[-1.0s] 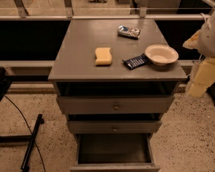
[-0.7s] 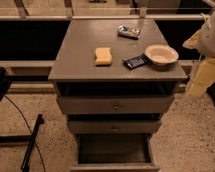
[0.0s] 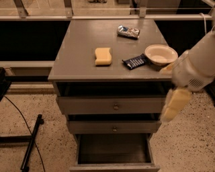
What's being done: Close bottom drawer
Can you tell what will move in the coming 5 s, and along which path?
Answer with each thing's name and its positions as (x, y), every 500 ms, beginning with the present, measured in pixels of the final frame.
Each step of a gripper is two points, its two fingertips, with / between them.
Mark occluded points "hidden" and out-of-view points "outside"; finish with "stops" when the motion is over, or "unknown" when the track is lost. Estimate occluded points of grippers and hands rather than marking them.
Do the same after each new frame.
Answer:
robot gripper: (160, 72)/(163, 120) (152, 96)/(154, 144) (149, 98)/(151, 145) (148, 107)/(147, 152) (146, 116)/(144, 159) (144, 124)/(141, 165) (143, 129)/(141, 168) (142, 133)/(140, 171) (140, 135)/(139, 171) (137, 145)/(141, 171) (136, 158)/(137, 171)

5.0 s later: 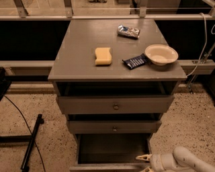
grey wooden drawer with knob: (115, 153) (115, 153) (115, 153) (115, 153) (115, 153) (115, 153) (115, 153) (114, 149) (114, 144) (114, 143) (114, 140)
robot gripper: (136, 158)/(137, 171) (138, 166)/(138, 169) (137, 168)/(137, 171) (138, 171)/(138, 171) (139, 171)/(139, 171) (139, 171)/(139, 171) (133, 171)/(133, 171) (129, 165)/(129, 167) (124, 155)/(124, 157) (124, 153)/(124, 155) (125, 148)/(125, 150)

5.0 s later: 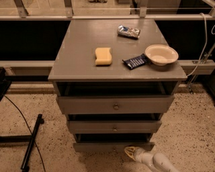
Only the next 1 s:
robot gripper: (125, 148)/(125, 150) (125, 144)/(125, 146) (125, 142)/(124, 144)

